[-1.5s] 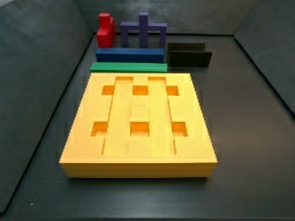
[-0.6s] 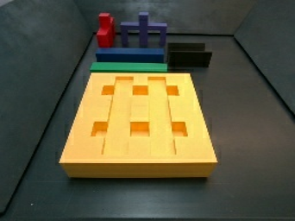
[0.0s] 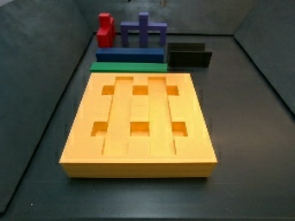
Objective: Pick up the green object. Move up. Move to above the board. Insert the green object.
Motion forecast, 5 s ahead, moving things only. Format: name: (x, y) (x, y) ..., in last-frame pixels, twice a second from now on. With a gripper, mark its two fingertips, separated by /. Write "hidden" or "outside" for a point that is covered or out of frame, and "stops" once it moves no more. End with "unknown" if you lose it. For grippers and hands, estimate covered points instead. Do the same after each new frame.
white robot gripper: (129, 1)/(163, 6) (130, 14)/(156, 23) (131, 26)/(149, 39) (131, 37)/(141, 55) (127, 47)/(128, 66) (126, 54)/(124, 74) (128, 62)/(125, 81) (127, 69)/(126, 80) (127, 70)/(126, 79) (130, 68)/(129, 77) (132, 68)/(131, 77)

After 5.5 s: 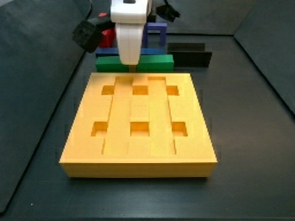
green rectangular block: (135, 65) (134, 39) hidden hidden hidden hidden hidden hidden hidden hidden hidden
white robot gripper: (133, 65)/(133, 73) (132, 40)/(132, 48) outside outside outside outside outside outside outside outside outside

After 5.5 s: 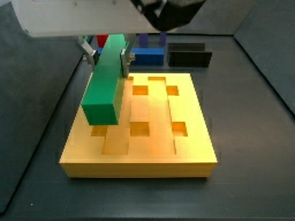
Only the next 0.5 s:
green rectangular block: (110, 73) (116, 95)
white robot gripper: (97, 77)/(125, 77) (104, 93)/(132, 94)

